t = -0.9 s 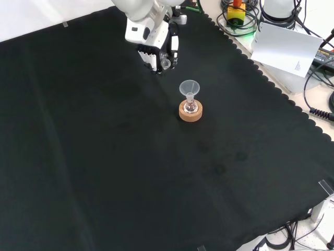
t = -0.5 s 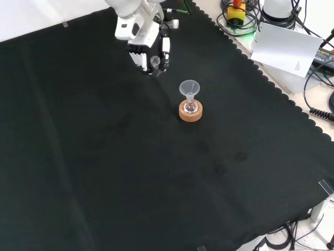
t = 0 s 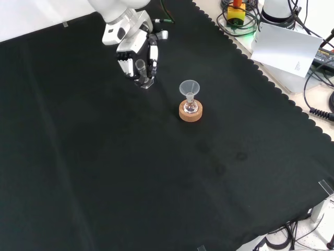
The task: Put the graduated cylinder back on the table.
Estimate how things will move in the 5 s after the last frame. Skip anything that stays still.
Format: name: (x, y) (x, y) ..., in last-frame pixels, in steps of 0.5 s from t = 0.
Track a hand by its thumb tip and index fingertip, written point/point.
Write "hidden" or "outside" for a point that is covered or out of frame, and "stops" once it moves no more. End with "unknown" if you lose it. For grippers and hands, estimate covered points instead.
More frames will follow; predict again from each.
clear graduated cylinder: (143, 74) (130, 80) (127, 85) (124, 90) (121, 93) (118, 93) (118, 95) (118, 97) (117, 98) (116, 98) (114, 98)
five-fingered robot hand: (152, 76)/(138, 82) (140, 85)/(126, 90) (136, 90)/(123, 95) (133, 95)/(121, 100) (129, 98)/(117, 103) (126, 99)/(114, 104) (126, 100)/(113, 105) (126, 102)/(112, 107) (126, 102)/(110, 107) (124, 98)/(105, 103) (121, 90)/(95, 92)

